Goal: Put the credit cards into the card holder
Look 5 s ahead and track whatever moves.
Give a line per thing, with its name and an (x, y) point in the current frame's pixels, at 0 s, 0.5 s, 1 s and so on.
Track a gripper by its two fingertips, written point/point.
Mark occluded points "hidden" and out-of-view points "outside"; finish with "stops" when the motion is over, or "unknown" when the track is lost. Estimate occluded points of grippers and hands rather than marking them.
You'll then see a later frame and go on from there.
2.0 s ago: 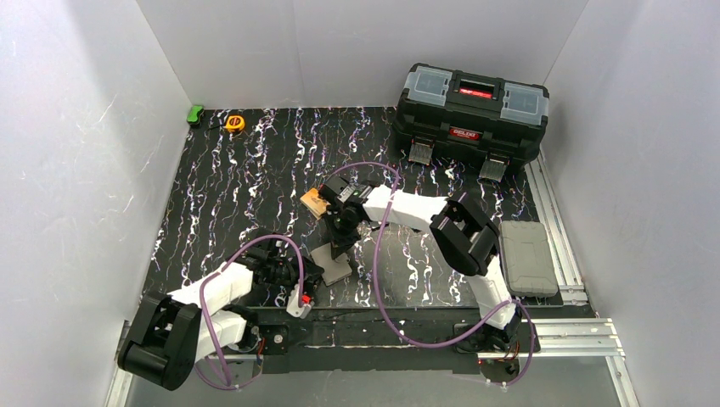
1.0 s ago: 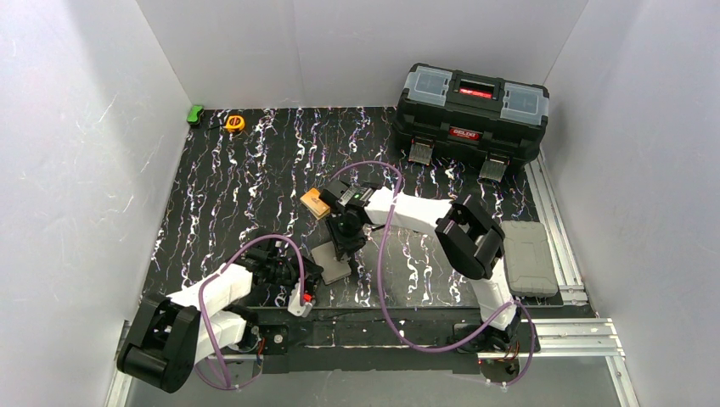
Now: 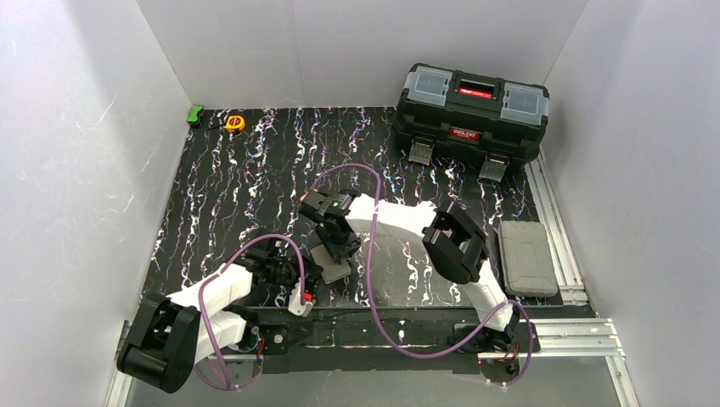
robot's right gripper: (339, 261)/(349, 255) (339, 255)/(345, 252) (339, 254)/(343, 252) (336, 253)/(341, 250) (339, 252)/(339, 252) (338, 254)/(338, 254) stops

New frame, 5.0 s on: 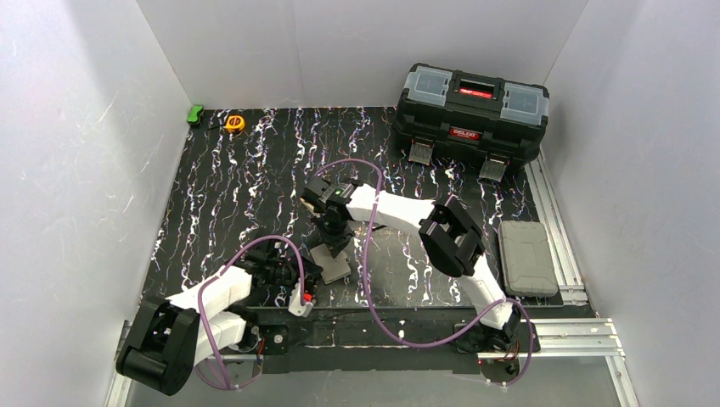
grey card holder wallet: (331, 263) (331, 263) (331, 263) (331, 263) (332, 262) (338, 263) (354, 262) stops
robot's left gripper: (323, 271)/(322, 272) (323, 271)/(322, 272) (323, 271)/(322, 272) (323, 271)/(322, 272) (322, 269)/(321, 270) (316, 260)/(316, 261) (295, 226)/(295, 235) (248, 195)/(269, 218) (246, 201)/(273, 212) (251, 204)/(277, 210) (256, 211)/(281, 215)
robot's right gripper: (333, 256)/(333, 256) (332, 257)/(332, 257) (329, 257)/(329, 257) (330, 257)/(330, 257) (333, 257)/(333, 257) (328, 260)/(335, 257) (325, 266)/(346, 257) (317, 243)/(346, 228) (424, 185)/(457, 188) (473, 185)/(504, 193) (491, 194)/(521, 206)

